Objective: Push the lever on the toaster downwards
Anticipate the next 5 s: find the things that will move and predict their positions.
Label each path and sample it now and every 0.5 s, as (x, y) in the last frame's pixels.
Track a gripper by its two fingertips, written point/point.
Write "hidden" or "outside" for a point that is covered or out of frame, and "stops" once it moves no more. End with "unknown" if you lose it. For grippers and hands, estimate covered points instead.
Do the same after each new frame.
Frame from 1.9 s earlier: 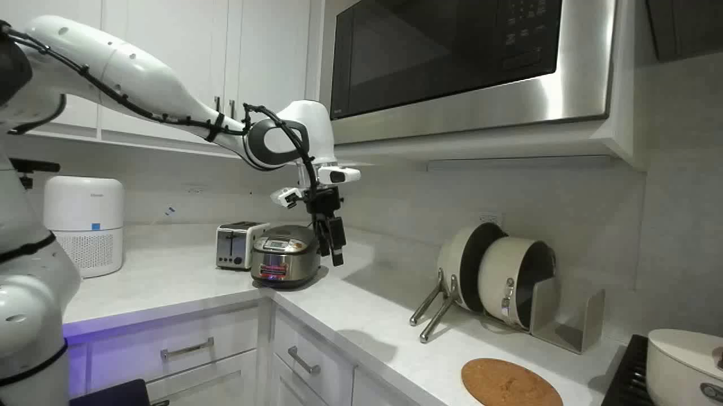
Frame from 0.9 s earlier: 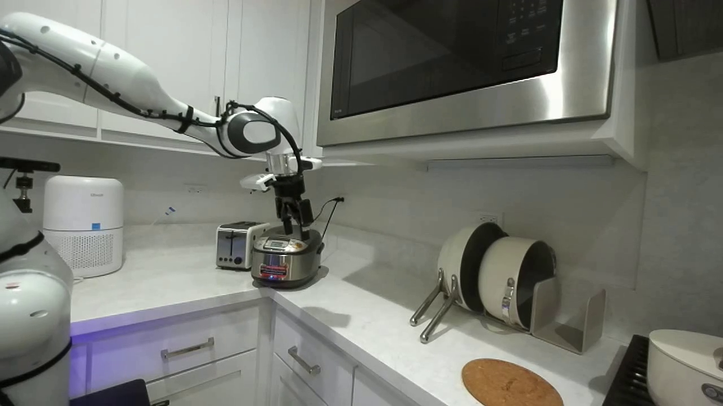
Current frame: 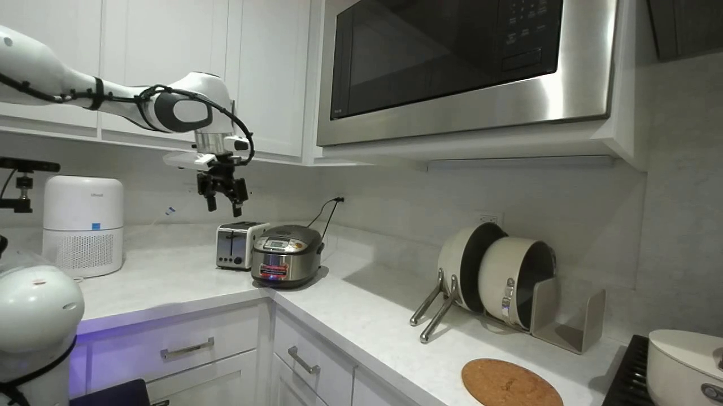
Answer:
gripper: (239, 216)/(216, 211) (209, 216)/(182, 214) (201, 216)/(173, 216) (202, 218)/(175, 216) (201, 219)/(174, 217) (195, 222)/(168, 220) (200, 215)/(174, 212) (206, 215)/(180, 214) (208, 220)/(196, 220) (209, 220)/(209, 220) (213, 223)/(213, 223)

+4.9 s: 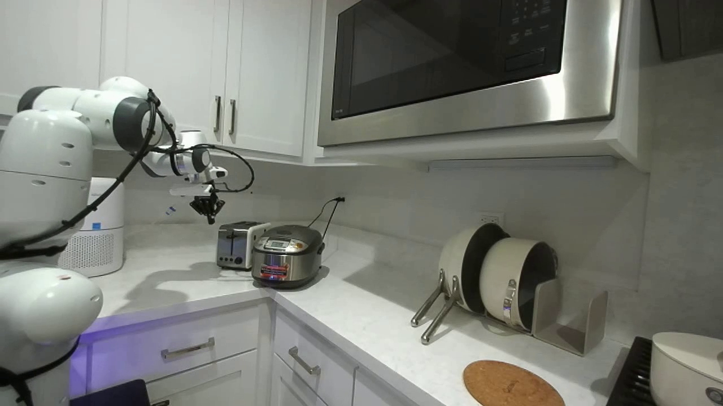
black toaster lever: (230, 237) (230, 237) (230, 237) (230, 237) (230, 237) (230, 241) (230, 245) (229, 249) stops
gripper: (212, 223)/(212, 223) (217, 227)/(217, 227) (224, 228)/(224, 228) (229, 231)/(229, 231) (234, 232)/(234, 232) (234, 236)/(234, 236) (234, 240)/(233, 240) (233, 247)/(233, 247) stops

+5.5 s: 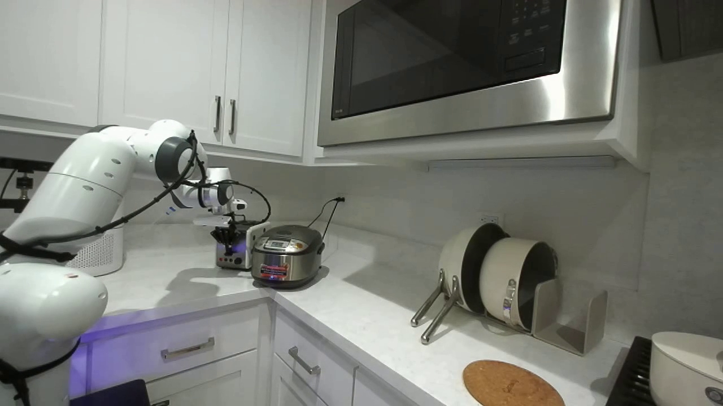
black toaster lever: (229, 255) (230, 249) (230, 243) stops
gripper: (230, 252)/(229, 252) (229, 252)/(229, 252) (228, 251)/(228, 251) (218, 252)/(217, 252) (218, 247)/(218, 247) (224, 223)/(224, 223) (227, 219)/(227, 219) (230, 226)/(230, 226) (229, 234)/(229, 234) stops

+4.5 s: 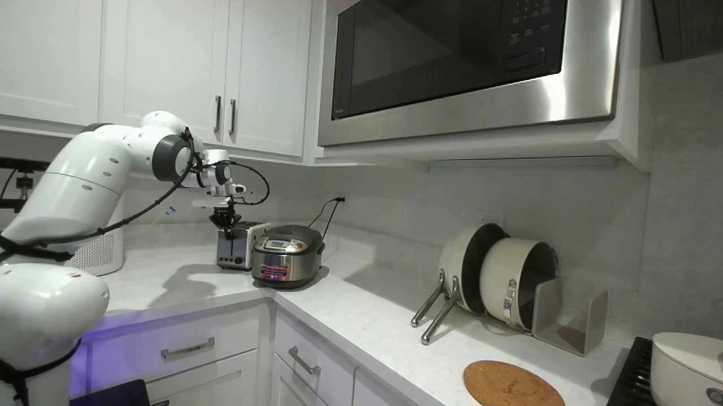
black toaster lever: (230, 238) (230, 240) (230, 245) (230, 251) stops
gripper: (228, 237)/(228, 237) (228, 238)/(228, 238) (229, 242)/(228, 242) (229, 249)/(229, 249) (230, 250)/(229, 250) (230, 251)/(230, 251) (230, 251)/(230, 251) (230, 252)/(230, 252) (230, 252)/(230, 252) (239, 256)/(227, 255) (242, 250)/(222, 248)

